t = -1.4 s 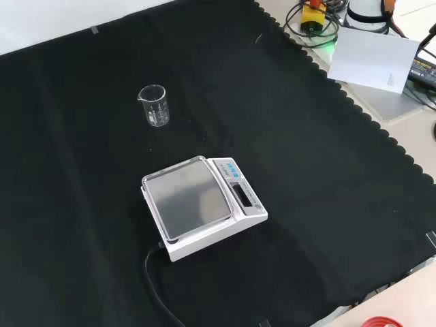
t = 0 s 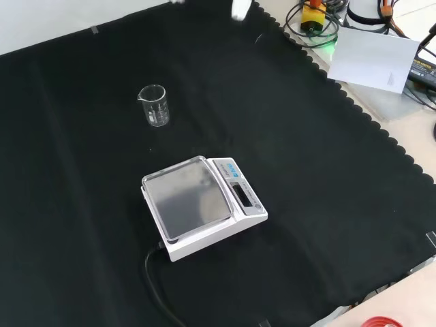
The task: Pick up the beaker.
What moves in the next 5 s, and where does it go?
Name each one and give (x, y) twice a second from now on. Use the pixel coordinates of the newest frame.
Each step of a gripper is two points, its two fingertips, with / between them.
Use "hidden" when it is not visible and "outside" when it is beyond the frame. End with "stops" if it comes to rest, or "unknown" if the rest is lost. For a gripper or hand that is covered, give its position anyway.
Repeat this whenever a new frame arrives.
clear glass beaker: (155, 106) (155, 106) (155, 106) (155, 106) (155, 106) (155, 106) (156, 106) (158, 102) (161, 97) (155, 93) (151, 91)
white robot gripper: (177, 1)/(238, 18) (157, 29)/(215, 40) (136, 57)/(193, 62) (127, 76)/(182, 83) (121, 92)/(173, 103) (120, 104)/(171, 116) (125, 110)/(176, 119) (135, 104)/(177, 114) (144, 97)/(178, 108) (138, 93)/(172, 104) (134, 91)/(169, 102)

